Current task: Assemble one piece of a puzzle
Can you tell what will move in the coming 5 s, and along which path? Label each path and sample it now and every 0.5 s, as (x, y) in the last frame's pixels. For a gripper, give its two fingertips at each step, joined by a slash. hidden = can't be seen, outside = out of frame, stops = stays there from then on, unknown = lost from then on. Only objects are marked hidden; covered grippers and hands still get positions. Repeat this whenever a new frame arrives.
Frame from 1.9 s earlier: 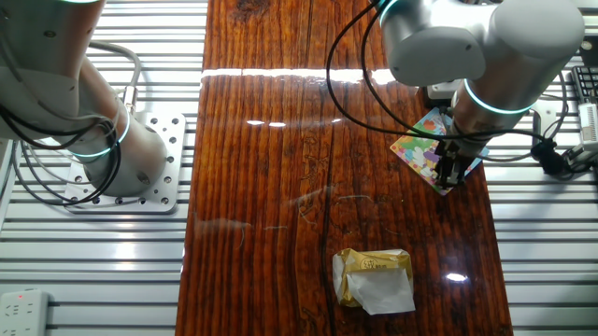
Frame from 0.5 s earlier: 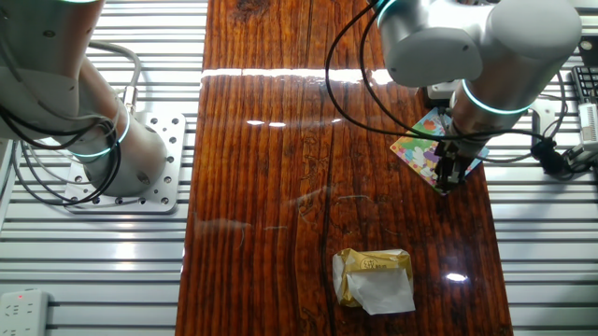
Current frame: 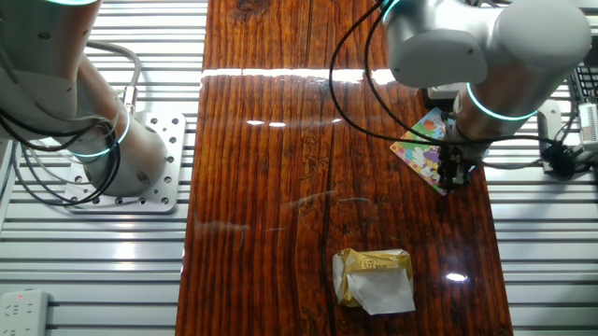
gripper: (443, 166)/(443, 184) (441, 163)/(446, 180) (441, 158)/(451, 175) (440, 159)/(453, 173) (440, 159)/(454, 173) (439, 163)/(453, 177) (438, 166)/(452, 180) stops

